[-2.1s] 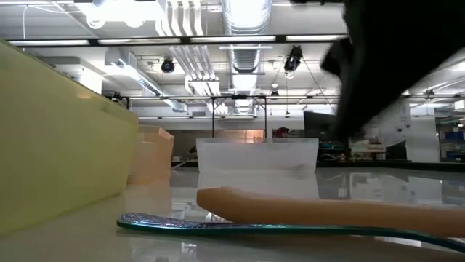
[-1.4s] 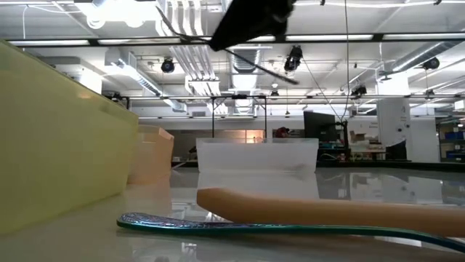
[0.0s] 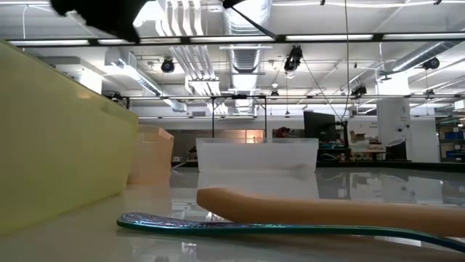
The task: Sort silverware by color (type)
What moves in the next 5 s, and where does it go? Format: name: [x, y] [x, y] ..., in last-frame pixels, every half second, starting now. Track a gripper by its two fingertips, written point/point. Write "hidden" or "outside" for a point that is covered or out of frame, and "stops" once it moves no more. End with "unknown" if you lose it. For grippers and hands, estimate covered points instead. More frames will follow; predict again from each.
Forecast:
iridescent metal fork: [225, 4] [216, 31] [207, 27] [198, 23] [197, 23] [194, 21] [189, 22] [170, 36] [152, 50] [137, 60] [141, 56]
robot's left gripper: [134, 40]/[139, 41] [149, 44]/[152, 39] [153, 24]/[155, 18] [166, 10]/[168, 5] [170, 1]/outside outside outside [138, 21]/[138, 21] [129, 15]/[129, 15] [139, 17]/[139, 17] outside
robot's right gripper: [227, 6]/[227, 6] [213, 29]/[213, 29] [199, 30]/[200, 30] [194, 20]/[194, 20] [194, 19]/[194, 19] [191, 18]/[191, 18] [190, 22]/[194, 21] [210, 31]/[217, 31] [217, 38]/[223, 39] [220, 43]/[227, 43] [219, 42]/[226, 42]

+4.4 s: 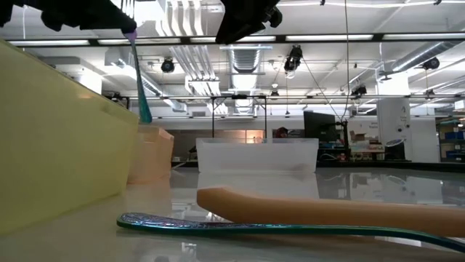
iridescent metal fork: [137, 61] [140, 57] [144, 53] [134, 57] [105, 73] [88, 83] hidden hidden hidden hidden hidden
robot's left gripper: [133, 24]/[133, 24] outside outside [128, 44]/[128, 44] [86, 81]/[86, 81] [120, 72]/[119, 72] [111, 94]/[108, 95] [166, 17]/[163, 6] outside outside outside
robot's right gripper: [220, 43]/[227, 43] [220, 43]/[227, 43] [217, 41]/[224, 41] [217, 42]/[224, 43] [219, 46]/[226, 46] [221, 49]/[227, 48] [243, 68]/[248, 66] [286, 68]/[285, 77] [355, 14]/[345, 35] [369, 22]/[356, 47] [417, 169]/[390, 171]

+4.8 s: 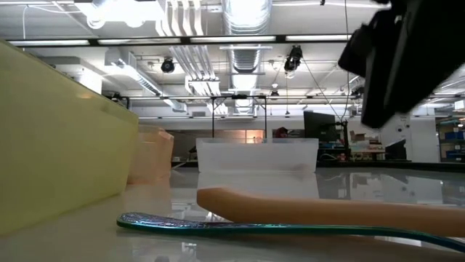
wooden-handled utensil: [371, 215] [371, 215] [371, 215] [352, 207] [270, 60] [263, 127] hidden hidden hidden hidden hidden
iridescent metal fork: [312, 230] [312, 230] [311, 230] [291, 230] [291, 230] [291, 230] [291, 230] [291, 230] [291, 230] [291, 230] [287, 214]
robot's right gripper: [393, 102]/[373, 116] outside/[424, 175] outside/[426, 240] [393, 215]/[390, 214] [274, 67]/[274, 67] [257, 115]/[257, 114] [262, 126]/[264, 124] [297, 90]/[293, 94] [374, 57]/[341, 79] [406, 233]/[357, 216] outside/[360, 261]

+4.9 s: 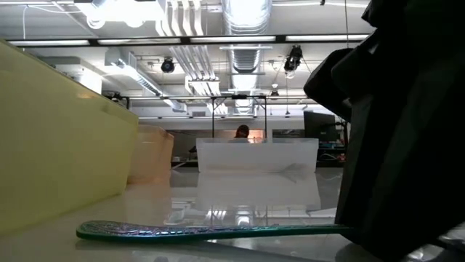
iridescent metal fork: [291, 230] [275, 151] [259, 73] [246, 47] [234, 55] [222, 64] [216, 69] [200, 63] [182, 64] [181, 62] [176, 63]
robot's left gripper: outside outside outside [131, 25]/[137, 18] [142, 37]/[148, 28] [137, 56]/[144, 52] [145, 40]/[147, 34] [140, 47]/[142, 39] [147, 48]/[151, 42] [153, 35]/[157, 28] [158, 34]/[158, 34]
robot's right gripper: outside/[358, 257] [285, 107]/[285, 107] [253, 31]/[253, 31] [255, 59]/[255, 59] [216, 29]/[216, 29] [225, 65]/[225, 65] [220, 72]/[220, 72] [204, 68]/[204, 68] [188, 67]/[188, 67] [180, 59]/[180, 59] [182, 59]/[182, 59]

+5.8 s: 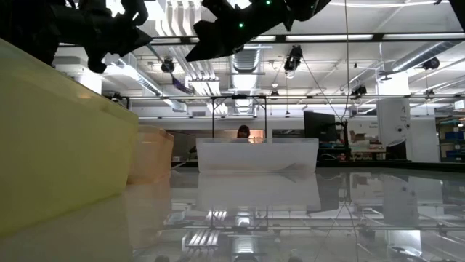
iridescent metal fork: [166, 68] [142, 79] [120, 81] hidden hidden hidden hidden hidden hidden hidden hidden
robot's left gripper: [150, 38]/[150, 38] [128, 46]/[128, 46] [111, 39]/[111, 39] [109, 46]/[111, 41] [110, 45]/[115, 38] [109, 45]/[115, 39] [131, 59]/[137, 54] [171, 100]/[177, 99] [146, 129]/[146, 129] [139, 157]/[138, 157] [151, 156]/[150, 156]
robot's right gripper: [189, 59]/[195, 58] [208, 67]/[212, 67] [209, 71]/[214, 71] [210, 75]/[215, 75] [212, 77]/[217, 78] [229, 93]/[234, 92] [243, 101]/[249, 100] [252, 114]/[258, 113] [254, 133]/[258, 130] [253, 140]/[257, 136] [251, 138]/[255, 135]

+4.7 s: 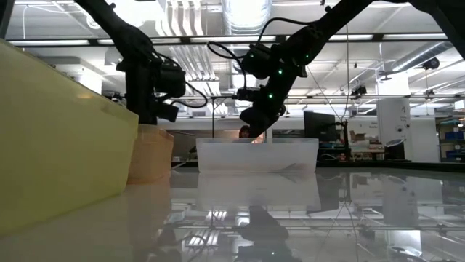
robot's left gripper: [142, 158]/[141, 158] [154, 155]/[153, 155] [157, 161]/[156, 162] [155, 165]/[155, 166] [159, 160]/[159, 160] [161, 139]/[161, 139] [152, 154]/[152, 154] [151, 165]/[152, 167] [153, 166]/[153, 167] [153, 162]/[153, 162] [152, 166]/[152, 166]
robot's right gripper: [252, 138]/[256, 135] [251, 138]/[255, 135] [250, 137]/[254, 134] [250, 137]/[254, 133] [250, 137]/[254, 133] [250, 129]/[253, 126] stops

